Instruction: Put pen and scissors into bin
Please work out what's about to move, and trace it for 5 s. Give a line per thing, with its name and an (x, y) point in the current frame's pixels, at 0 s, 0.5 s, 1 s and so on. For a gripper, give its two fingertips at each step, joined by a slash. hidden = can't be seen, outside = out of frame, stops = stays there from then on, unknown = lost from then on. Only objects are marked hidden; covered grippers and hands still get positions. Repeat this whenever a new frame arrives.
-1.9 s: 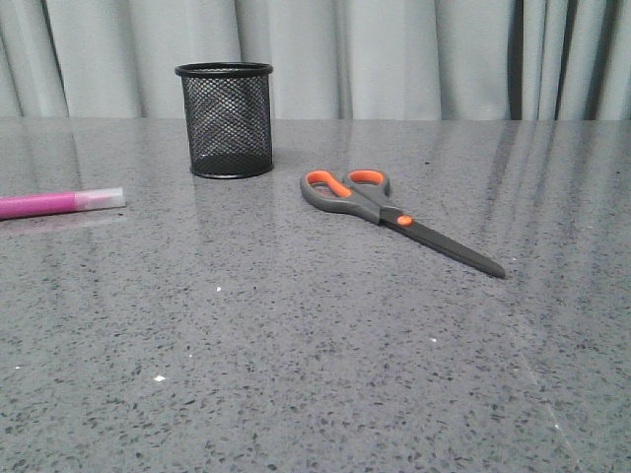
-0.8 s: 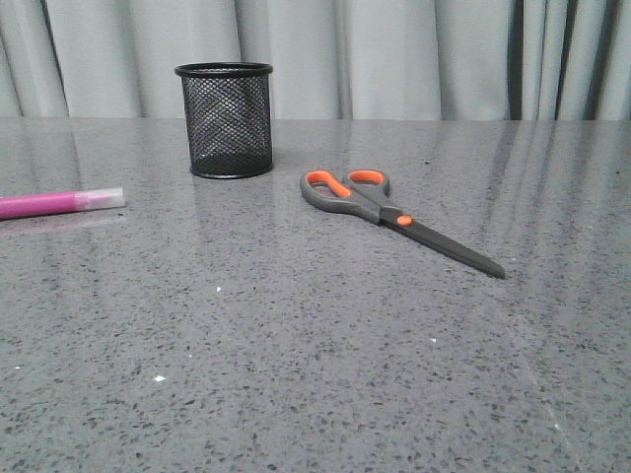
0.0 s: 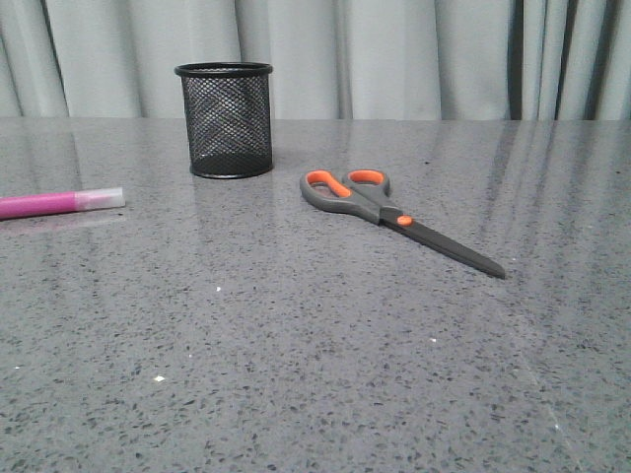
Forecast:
pink pen with clear cap: (55, 203) (55, 203) (55, 203) (55, 203) (55, 203) (55, 203) (55, 203) (55, 203) (57, 204) (73, 149) hidden
robot's left gripper: outside outside outside outside outside outside (13, 193)/(10, 212) (32, 223)/(30, 239) (34, 240)/(32, 245) (76, 181)/(76, 185) outside

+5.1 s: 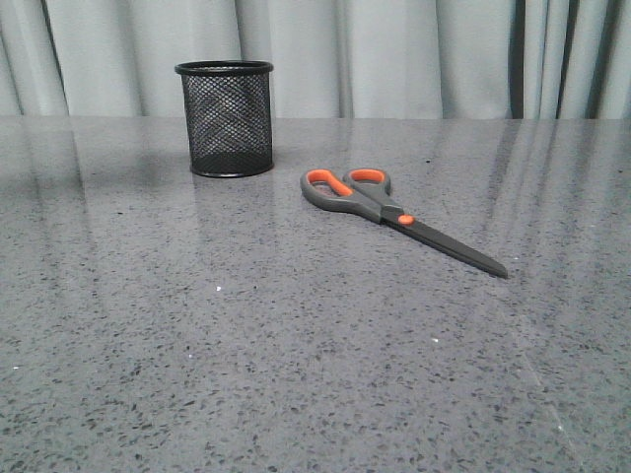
pink pen with clear cap: hidden (204, 0) (230, 0) (228, 10) (226, 17) (227, 104) stops
robot's left gripper: outside outside (236, 24)/(241, 22) (237, 42)/(242, 40) (237, 48)/(242, 47) (227, 43)/(247, 36) outside outside outside outside outside
robot's right gripper: outside outside outside outside outside outside outside outside outside (520, 45)/(563, 62) (405, 125)/(444, 125)

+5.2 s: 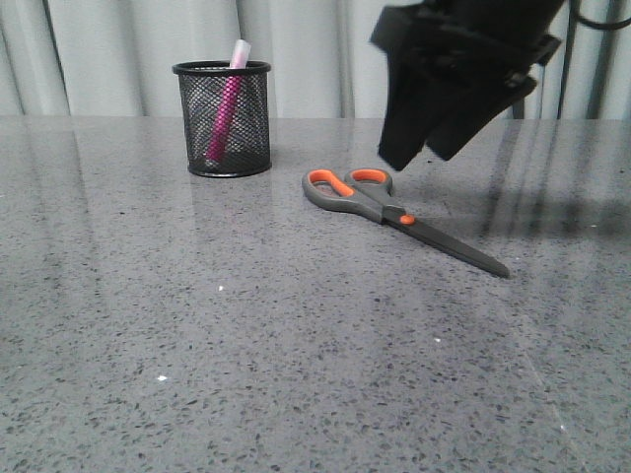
gray and orange scissors: (390, 213) (390, 213) (390, 213) (390, 213) (390, 213) (389, 207) (383, 176) (350, 80) (294, 0) (235, 0) (205, 0)
robot's right gripper: (396, 156)/(434, 149) (370, 183)/(406, 173) (360, 212)/(399, 197) (360, 216)/(399, 200) (361, 220)/(401, 199) (360, 219)/(393, 203) (369, 212)/(387, 203) outside outside outside outside

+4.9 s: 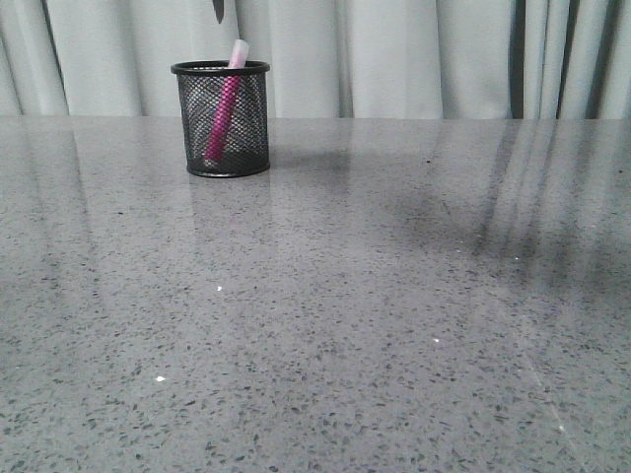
pink pen with clear cap: (227, 104) (227, 104) (227, 104) (227, 104) (227, 104) (227, 104) (227, 104) (218, 104) stops
gray and orange scissors: (207, 0) (205, 0) (210, 0) (214, 4) (218, 16) (222, 38) (224, 50) (218, 68) (209, 78) (202, 78) (200, 78)
robot's right gripper: outside outside outside outside outside (206, 11)/(228, 11) (209, 21)/(232, 20) (204, 25)/(236, 24) (200, 19)/(241, 18) outside outside

